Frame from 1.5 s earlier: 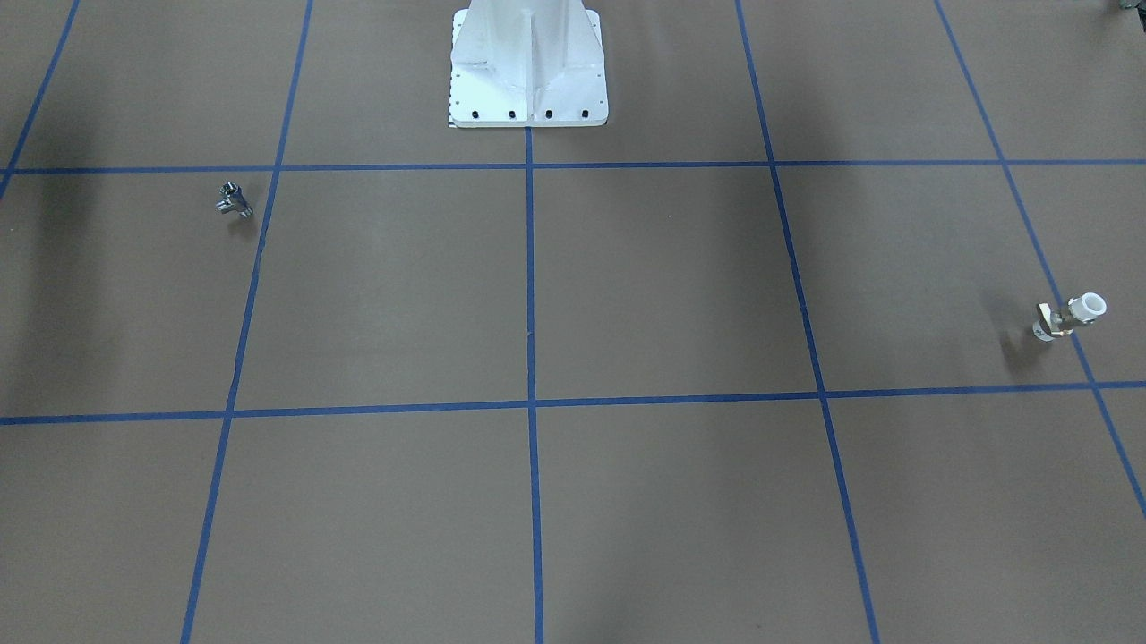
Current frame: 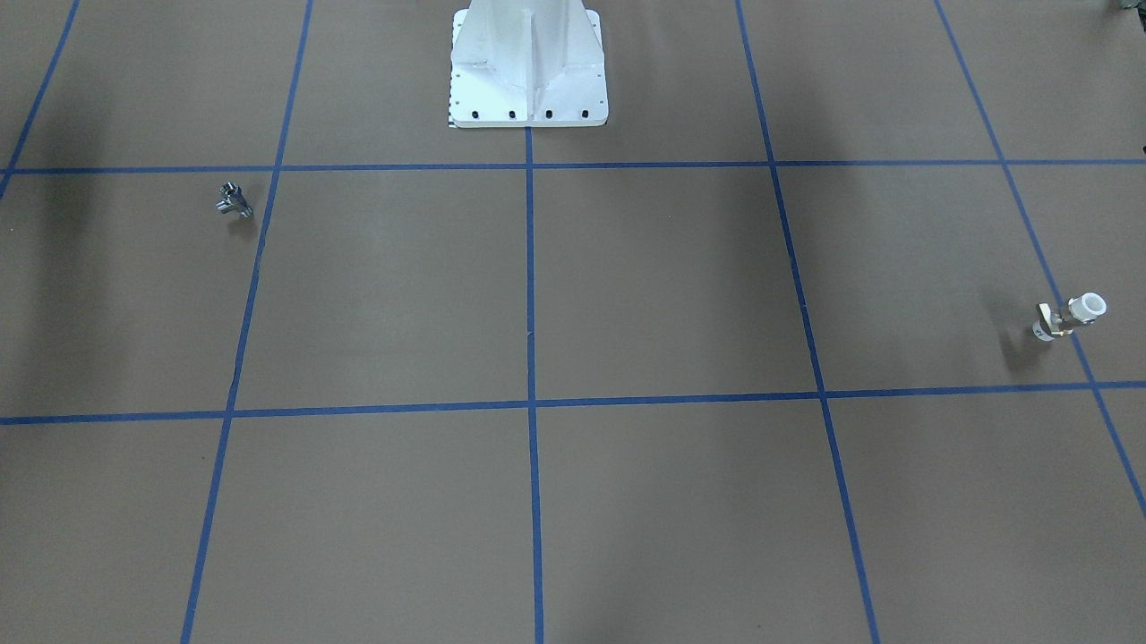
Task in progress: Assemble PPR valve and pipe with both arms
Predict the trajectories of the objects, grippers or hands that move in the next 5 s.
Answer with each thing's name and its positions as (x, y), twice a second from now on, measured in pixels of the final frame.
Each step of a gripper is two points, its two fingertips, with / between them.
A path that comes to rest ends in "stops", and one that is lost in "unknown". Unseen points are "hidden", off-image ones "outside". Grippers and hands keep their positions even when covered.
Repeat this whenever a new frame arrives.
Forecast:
white PPR valve: (1067, 317) (1067, 317) (1067, 317) (1067, 317) (1067, 317) (1067, 317) (1067, 317) (1067, 317) (969, 294) (868, 272) (757, 280)
robot's left gripper: outside outside outside outside/(1141, 228) (1144, 285)/(1083, 279) (1131, 304)/(1069, 300) (1127, 311)/(1071, 308) (1106, 313)/(1081, 312) (1095, 298)/(1070, 296) (979, 253)/(952, 252) (762, 236)/(734, 236)

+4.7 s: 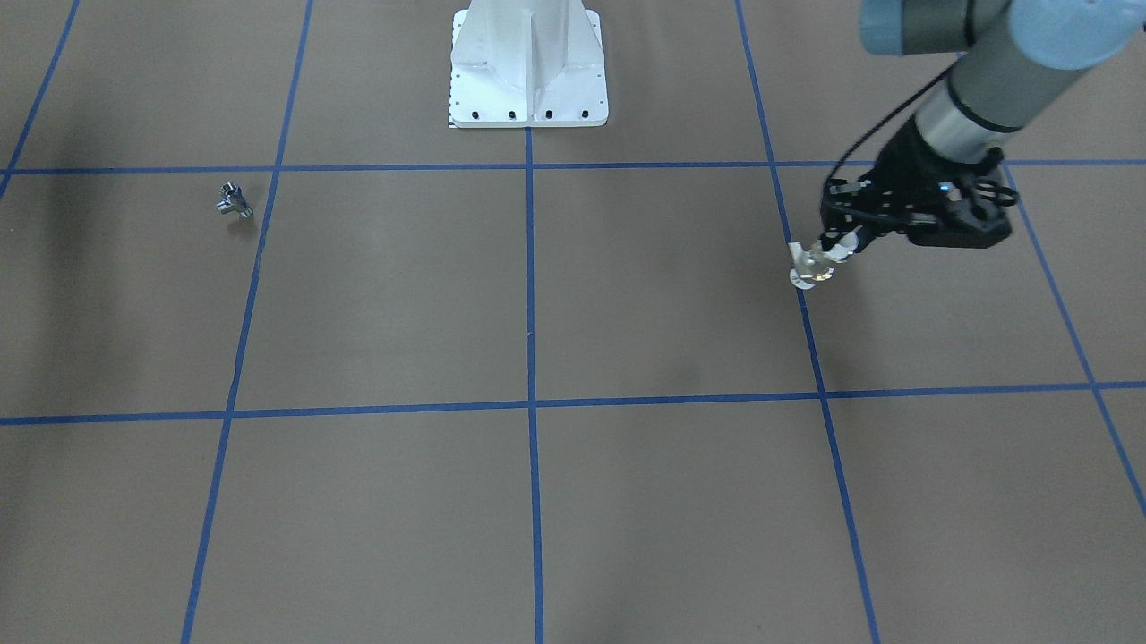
white PPR valve: (822, 261) (703, 295) (583, 329) hidden hidden hidden hidden hidden hidden hidden (525, 324)
robot's left gripper: (862, 247)/(836, 245) (697, 249)/(668, 249) (597, 314)/(568, 315) (561, 337)/(533, 338) (558, 336)/(530, 337) (553, 331)/(526, 331) (550, 327)/(523, 327) (548, 324)/(522, 324) (549, 324)/(523, 324) (547, 323)/(521, 323) (558, 322)/(507, 321)

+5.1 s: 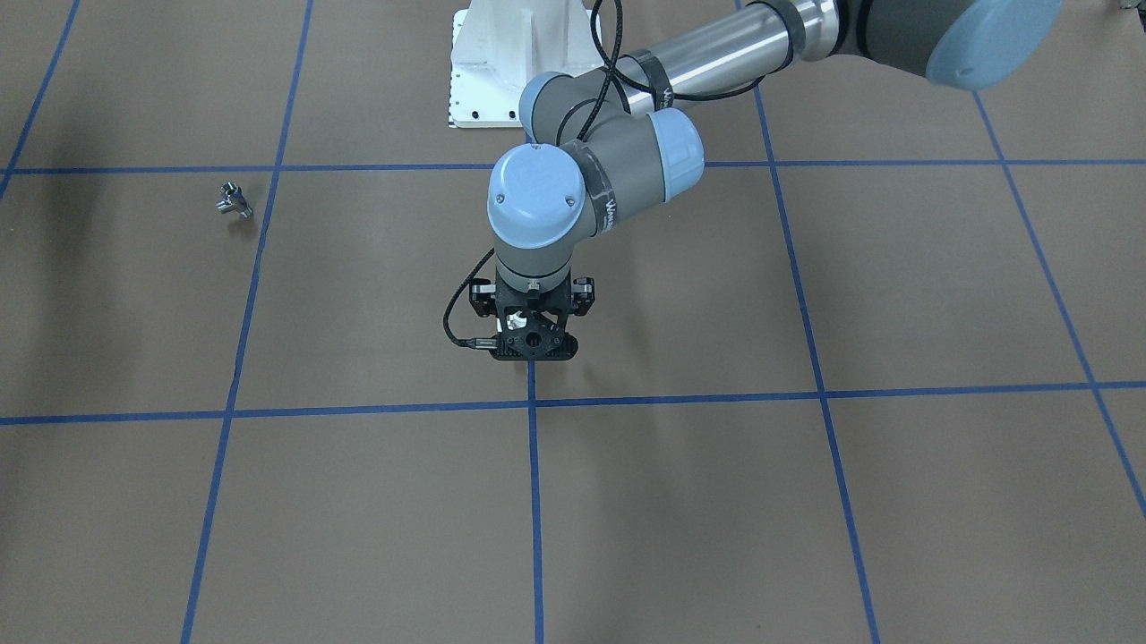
small metal pipe fitting: (235, 200) (235, 200) (235, 200) (235, 200) (235, 200) (235, 200) (235, 200) (235, 200) (236, 200) (238, 199) (268, 213)
robot's left gripper: (560, 321)/(505, 321) (576, 314)/(506, 311) (662, 284)/(592, 280) (732, 282)/(661, 277) (748, 288)/(676, 284) stops
robot's right gripper: outside outside (60, 249)/outside (221, 204)/(159, 201) (262, 196)/(208, 185) (253, 203)/(203, 188) (254, 207)/(208, 191) (254, 205)/(210, 189) (254, 202)/(217, 189) (245, 199)/(229, 193) (262, 199)/(246, 194)

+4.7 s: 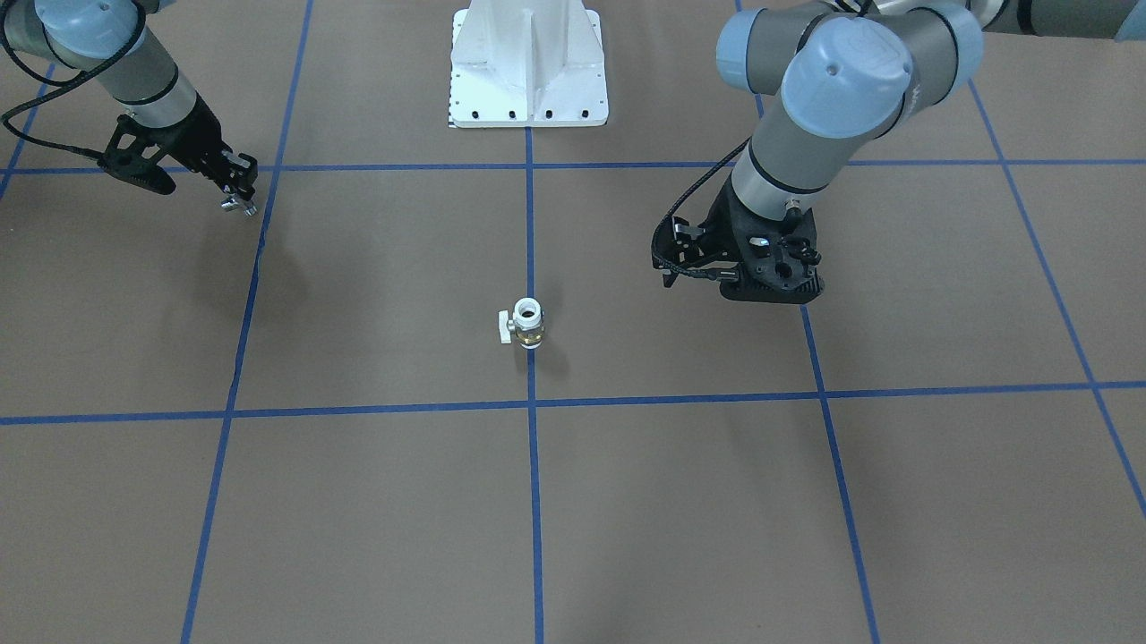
small metal pipe fitting: (238, 199) (293, 225) (389, 252) (489, 278) hidden hidden hidden hidden hidden hidden hidden
robot's left gripper: (743, 285)/(672, 281) (750, 284)/(678, 278) (798, 272)/(728, 263) (834, 264)/(765, 252) stops
robot's right gripper: (248, 197)/(231, 191) (295, 218)/(278, 212) (409, 253)/(390, 246) (511, 279)/(490, 274) (524, 277)/(501, 275) (524, 286)/(501, 286) (533, 293)/(510, 293) stops

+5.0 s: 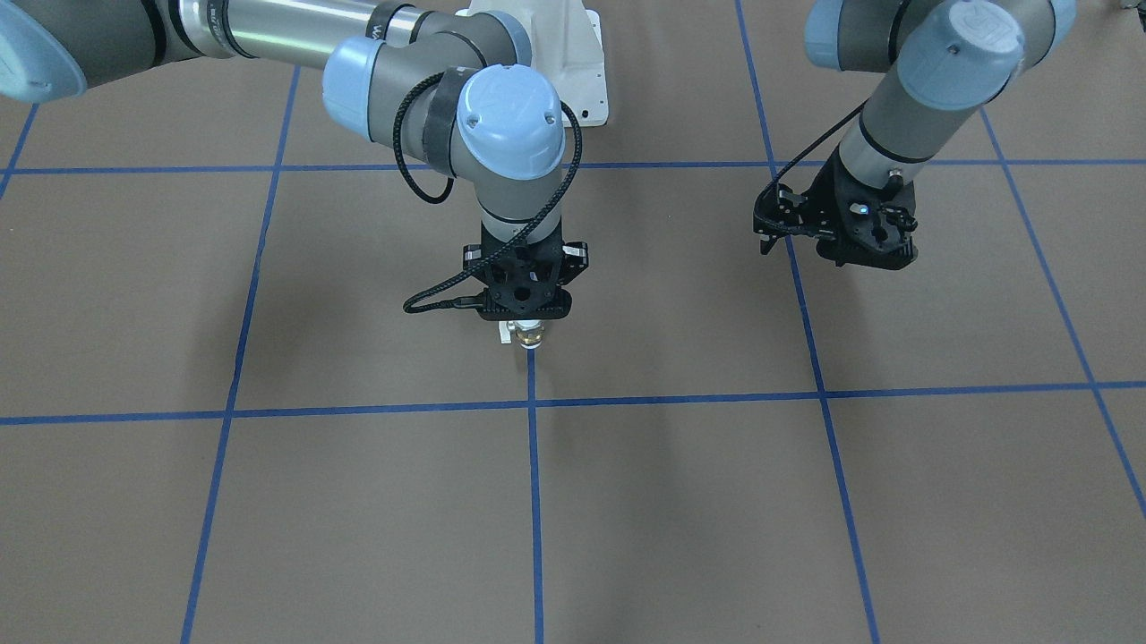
robot's left gripper: (838, 261)/(769, 250) (838, 261)/(768, 249) (837, 261)/(768, 249) (837, 261)/(768, 249) (836, 261)/(767, 249) (835, 259)/(766, 247) (835, 259)/(765, 247) (839, 255)/(769, 242) (927, 240)/(853, 225) (1070, 228)/(992, 209) outside/(1086, 221)
robot's right gripper: (539, 294)/(517, 295) (538, 296)/(516, 296) (537, 297)/(515, 297) (535, 300)/(513, 300) (536, 303)/(514, 303) (539, 303)/(516, 304) (560, 299)/(495, 301) (535, 287)/(464, 290) (365, 256)/(291, 257) (109, 247)/(24, 255) outside

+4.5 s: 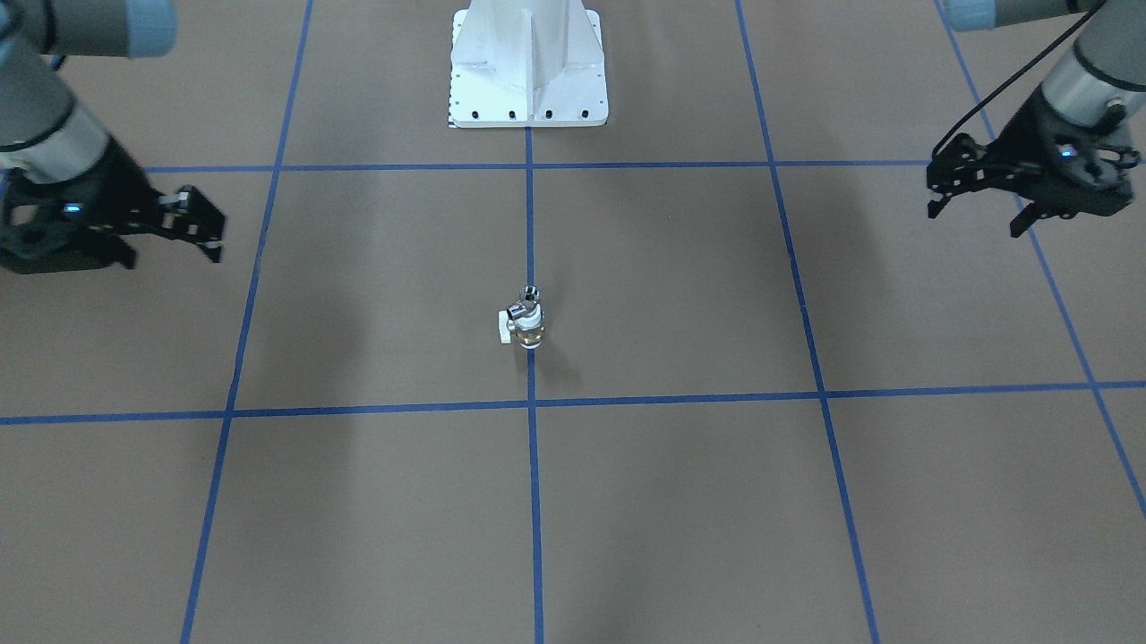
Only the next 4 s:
robot's left gripper: (1059, 227)/(980, 208) outside/(1082, 220) outside/(1121, 223) outside/(1139, 220) outside/(1137, 215) stops
robot's right gripper: (132, 250)/(48, 258) outside outside outside outside outside outside stops

